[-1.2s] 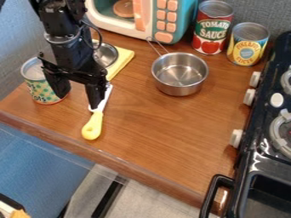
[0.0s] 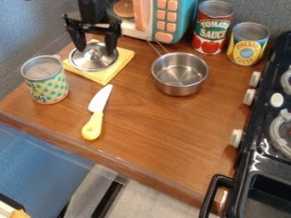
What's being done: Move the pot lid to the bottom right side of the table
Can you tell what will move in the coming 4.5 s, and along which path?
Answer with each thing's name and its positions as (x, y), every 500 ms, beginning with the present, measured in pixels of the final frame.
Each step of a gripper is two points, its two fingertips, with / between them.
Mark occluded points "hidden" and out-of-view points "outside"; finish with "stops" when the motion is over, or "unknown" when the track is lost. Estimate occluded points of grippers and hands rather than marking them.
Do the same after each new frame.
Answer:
steel pot lid: (93, 56) (93, 57) (93, 57) (90, 63) (91, 64) (103, 54) (130, 85) (157, 128) (166, 145) (168, 149)
yellow folded cloth: (97, 61) (97, 61) (97, 61) (96, 66) (97, 68) stops
black robot gripper: (81, 51)/(110, 55) (79, 56)/(105, 60) (89, 54)/(103, 56) (85, 59)/(98, 61) (85, 61)/(98, 63) (97, 48)/(110, 50) (123, 78)/(137, 82) (151, 121)/(165, 127) (159, 141)/(174, 146) (150, 129)/(182, 144)

